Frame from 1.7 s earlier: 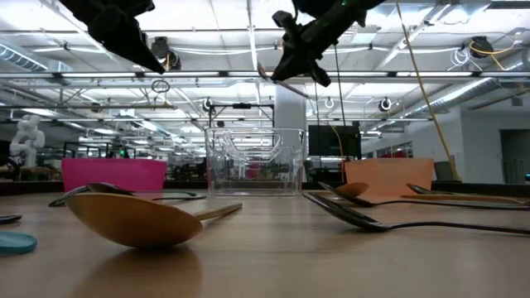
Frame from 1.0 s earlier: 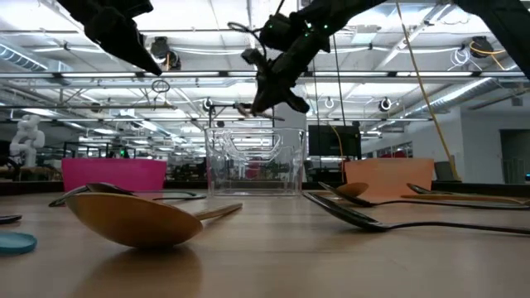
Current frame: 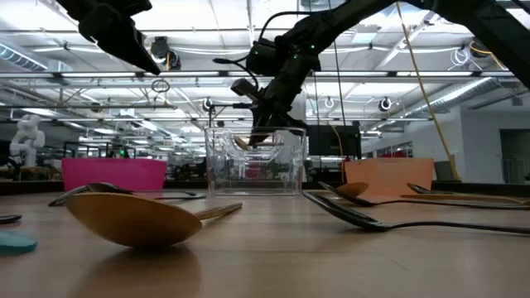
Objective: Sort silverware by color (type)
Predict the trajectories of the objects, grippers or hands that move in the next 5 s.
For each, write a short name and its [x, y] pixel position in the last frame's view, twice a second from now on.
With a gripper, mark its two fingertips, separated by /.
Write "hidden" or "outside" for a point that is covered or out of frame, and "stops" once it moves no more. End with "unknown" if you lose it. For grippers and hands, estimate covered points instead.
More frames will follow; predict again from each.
small wooden spoon: [255, 144] [254, 159] [253, 173] [253, 185] stops
robot's left gripper: [160, 74]/[158, 73] [160, 74]/[157, 73] [159, 74]/[156, 73] [156, 77]/[153, 76] [148, 94]/[145, 92] [155, 90]/[155, 87] [175, 68]/[176, 63] [178, 63]/[180, 58] stops
robot's right gripper: [251, 146]/[251, 147] [248, 168]/[249, 168] [248, 169]/[250, 171] [245, 162]/[253, 167] [251, 121]/[256, 125] [287, 71]/[288, 77] [345, 56]/[345, 65] [405, 121]/[408, 126] [448, 163]/[455, 164] [449, 167]/[459, 168] [442, 167]/[454, 167]

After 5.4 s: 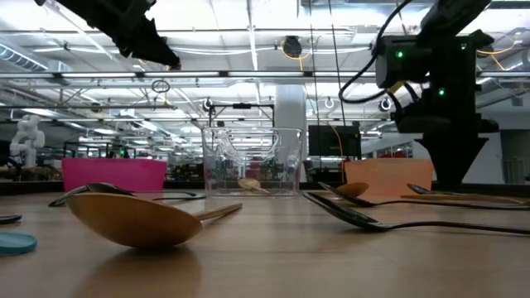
metal spoon with teal handle: [446, 193] [443, 193] [442, 192] [387, 131] [329, 68] [285, 28] [274, 28] [276, 25] [276, 25] [275, 26] [273, 18]
robot's left gripper: [177, 64]/[179, 62] [177, 65]/[179, 63] [177, 65]/[179, 63] [177, 64]/[179, 62] [205, 53]/[207, 50] [242, 46]/[243, 42] [257, 43]/[260, 38] [270, 36]/[274, 31] [274, 44]/[279, 41] [276, 45]/[277, 45] [275, 35]/[275, 35]
robot's right gripper: [447, 186]/[458, 183] [447, 202]/[452, 200] [452, 196]/[452, 196] [410, 147]/[410, 147] [314, 49]/[314, 49] [281, 19]/[281, 19] [276, 18]/[276, 18] [278, 13]/[278, 13] [279, 11]/[279, 11] [278, 13]/[278, 15] [274, 15]/[277, 22]

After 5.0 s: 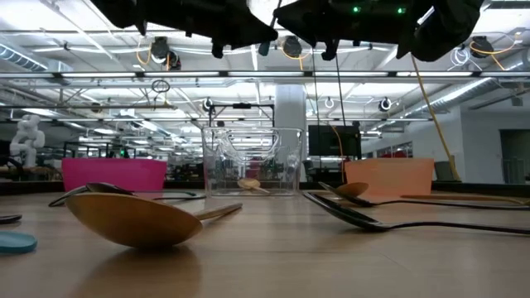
metal spoon with teal handle: [273, 18] [224, 50] [150, 76] [118, 84] [121, 104] [123, 116] [124, 124] [134, 122] [186, 82] [232, 52] [276, 28]
robot's left gripper: [275, 35]/[275, 35] [209, 71]/[209, 71] [127, 85]/[127, 85] [92, 85]/[92, 85] [96, 98]/[96, 98] [93, 113]/[94, 113] [102, 119]/[103, 119] [104, 124]/[105, 123] [163, 101]/[163, 101] [232, 52]/[232, 52] [279, 40]/[279, 39]
robot's right gripper: [274, 15]/[277, 22] [288, 40]/[293, 46] [310, 71]/[316, 71] [317, 70]/[324, 68] [321, 65]/[327, 61] [332, 69]/[335, 66] [338, 58]/[340, 56] [339, 56]/[340, 55] [327, 43]/[328, 42] [319, 34]/[319, 34] [313, 24]/[314, 30]

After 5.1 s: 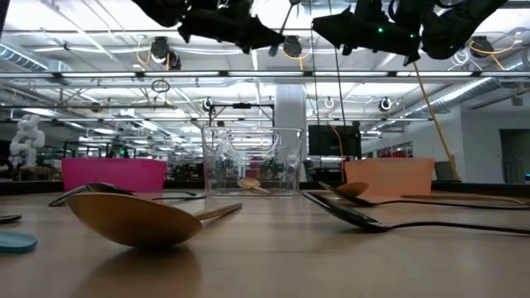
metal spoon with teal handle: [285, 23] [295, 9] [298, 14] [298, 14] [299, 17] [309, 43] [323, 75] [326, 67] [315, 44] [305, 27] [299, 16]
robot's left gripper: [285, 37]/[285, 37] [298, 15]/[298, 14] [302, 20]/[302, 20] [301, 23]/[301, 23] [298, 30]/[298, 28] [255, 67]/[256, 65] [208, 93]/[211, 91] [199, 95]/[203, 93] [234, 72]/[234, 68] [277, 28]/[274, 22] [285, 21]/[284, 15]
robot's right gripper: [312, 20]/[312, 26] outside/[308, 6] outside/[296, 5] outside [297, 2]/[297, 2] [305, 52]/[305, 52] [322, 77]/[322, 77] [327, 72]/[327, 72] [303, 52]/[303, 52] [300, 24]/[300, 24] [295, 7]/[295, 7]

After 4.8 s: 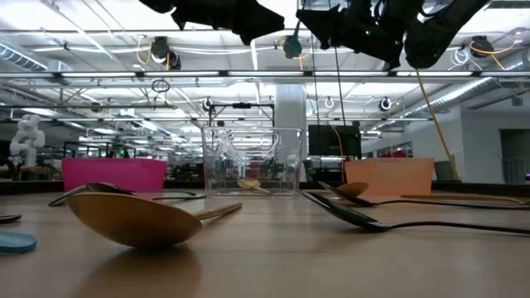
metal spoon with teal handle: [300, 20] [299, 10] [296, 2] [294, 9] [291, 28] [287, 39] [284, 48] [282, 57] [280, 64] [279, 58] [279, 57]
robot's left gripper: [283, 24]/[282, 18] [288, 14]/[287, 8] [297, 19]/[297, 13] [295, 27]/[295, 27] [284, 52]/[284, 52] [274, 67]/[274, 67] [275, 68]/[275, 65] [264, 60]/[266, 58] [276, 43]/[279, 44] [286, 50]/[290, 53] [288, 54]/[290, 56]
robot's right gripper: [296, 13]/[296, 13] outside outside [291, 0]/[291, 2] [291, 10]/[291, 15] [291, 15]/[292, 20] [291, 20]/[291, 21] [295, 41]/[295, 42] [298, 43]/[298, 44] [301, 38]/[301, 39] [300, 39]/[301, 40]

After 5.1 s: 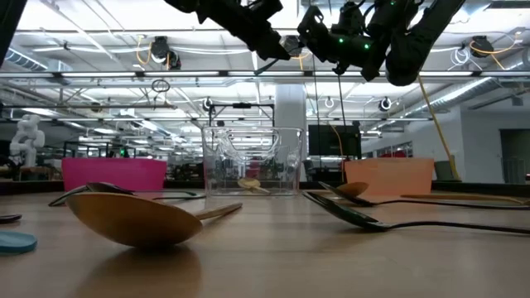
metal spoon with teal handle: [279, 57] [275, 62] [256, 73] [185, 104] [147, 126] [137, 139] [131, 149] [125, 159] [123, 168] [123, 175] hidden
robot's left gripper: [287, 55]/[289, 57] [287, 58]/[287, 58] [258, 77]/[259, 77] [172, 113]/[172, 113] [142, 125]/[142, 125] [123, 143]/[123, 143] [118, 149]/[119, 149] [120, 156]/[120, 156] [123, 165]/[123, 165] stops
robot's right gripper: [300, 39]/[301, 40] [298, 41]/[300, 44] [294, 49]/[301, 56] [295, 62]/[303, 67] [294, 66]/[303, 70] stops

